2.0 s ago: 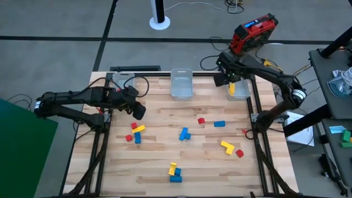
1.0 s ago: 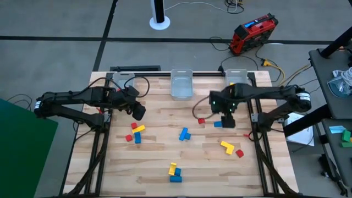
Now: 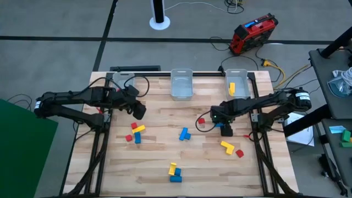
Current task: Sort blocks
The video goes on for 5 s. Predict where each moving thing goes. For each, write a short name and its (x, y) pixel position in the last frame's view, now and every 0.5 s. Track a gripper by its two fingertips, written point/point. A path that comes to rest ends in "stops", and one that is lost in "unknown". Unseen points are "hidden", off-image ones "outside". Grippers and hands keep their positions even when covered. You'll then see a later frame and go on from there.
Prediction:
blue rectangular block: (219, 124) (219, 124) (219, 124) (211, 130) (193, 123) (185, 120) (180, 119) (177, 117) (176, 108) (175, 92) (175, 86)
left gripper: (130, 114)/(139, 104) (130, 114)/(139, 103) (130, 114)/(140, 103) (158, 106)/(156, 99) (167, 109)/(167, 100) (174, 117)/(176, 108) (177, 119)/(179, 112) (179, 120)/(180, 115) (177, 110)/(178, 106) (174, 93)/(175, 90) (173, 88)/(176, 85)
right gripper: (221, 128)/(221, 118) (221, 128)/(221, 120) (221, 127)/(221, 122) (213, 133)/(213, 127) (196, 127)/(196, 120) (188, 125)/(187, 119) (184, 124)/(183, 117) (181, 122)/(180, 116) (182, 113)/(183, 107) (186, 98)/(188, 91) (191, 91)/(193, 85)

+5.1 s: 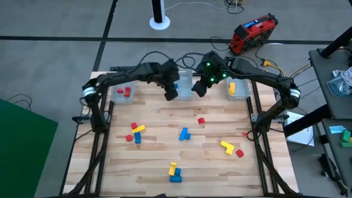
blue rectangular block: (175, 85) (179, 82) (182, 80) (182, 87) (183, 92) stops
red cube: (201, 121) (201, 121) (201, 121) (201, 121) (201, 121) (201, 121) (201, 121) (201, 121) (201, 121) (200, 121) (194, 118)
left gripper: (173, 86)/(177, 84) (177, 83)/(181, 80) (178, 81)/(184, 78) (170, 82)/(178, 78) (161, 86)/(171, 80) (155, 98)/(159, 91) (155, 102)/(153, 97) (155, 102)/(153, 96) (156, 103)/(154, 97) (156, 103)/(154, 97) (158, 105)/(156, 98)
right gripper: (192, 90)/(194, 84) (196, 91)/(198, 82) (199, 92)/(201, 81) (201, 93)/(203, 82) (203, 96)/(204, 85) (206, 107)/(206, 97) (205, 116)/(205, 108) (204, 122)/(204, 114) (202, 125)/(202, 117) (201, 123)/(201, 117) (195, 121)/(194, 115)

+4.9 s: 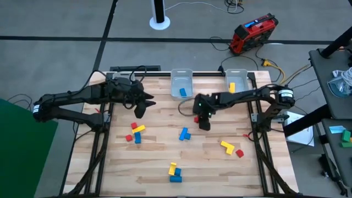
red cube: (197, 119) (181, 113) (179, 112) (179, 112) (179, 113) (179, 113) (179, 113) (179, 114) (163, 103) hidden hidden
left gripper: (156, 103)/(155, 97) (163, 113)/(164, 105) (171, 118)/(173, 107) (177, 119)/(178, 108) (180, 119)/(181, 109) (180, 118)/(181, 109) (183, 119)/(183, 111) (183, 118)/(183, 112) (165, 106)/(165, 101) (132, 95)/(135, 91) (120, 92)/(128, 86)
right gripper: (198, 122)/(197, 116) (183, 116)/(182, 110) (182, 116)/(180, 110) (181, 116)/(180, 110) (181, 117)/(180, 111) (181, 117)/(180, 111) (181, 117)/(180, 111) (182, 118)/(181, 110) (180, 106)/(179, 100) (177, 96)/(177, 92) (178, 97)/(180, 93)

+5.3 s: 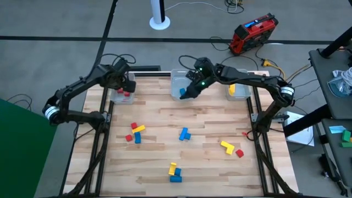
blue cube: (188, 136) (188, 136) (188, 136) hidden hidden hidden hidden hidden hidden (188, 94) (188, 94)
left gripper: (117, 90)/(128, 84) (126, 97)/(136, 90) (134, 106)/(141, 98) (134, 108)/(141, 100) stops
right gripper: (180, 99)/(182, 94) (186, 123)/(187, 114) (190, 137)/(190, 128) (187, 140)/(189, 131) (187, 140)/(189, 132) (186, 135)/(188, 129) (185, 115)/(187, 110) (184, 98)/(186, 92) (183, 90)/(186, 84) (185, 91)/(190, 83) (195, 106)/(199, 98)

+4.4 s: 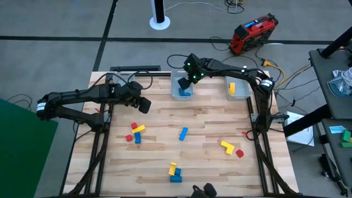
long yellow block: (227, 145) (227, 145) (227, 145) (227, 145) (227, 145) (227, 145) (222, 138) (216, 131) (208, 104) (216, 86) (231, 79)
right gripper: (183, 89)/(189, 81) (193, 104)/(198, 96) (204, 119)/(207, 110) (214, 134)/(217, 125) (223, 147)/(227, 138) (224, 147)/(228, 142) (220, 141)/(223, 135) (214, 133)/(217, 128) (207, 107)/(211, 102) (215, 88)/(219, 84) (229, 80)/(234, 77)

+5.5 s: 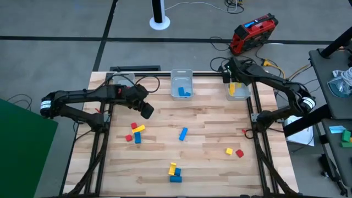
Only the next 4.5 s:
left gripper: (136, 111)/(145, 103) (136, 111)/(145, 103) (136, 111)/(145, 103) (139, 113)/(148, 106) (147, 125)/(156, 117) (162, 133)/(170, 126) (177, 136)/(187, 132) (179, 136)/(190, 136) stops
right gripper: (235, 81)/(241, 80) (234, 85)/(241, 84) (232, 87)/(242, 84) (227, 95)/(235, 90) (224, 107)/(230, 100) (224, 112)/(231, 105) (227, 119)/(233, 113) (231, 120)/(237, 113) stops

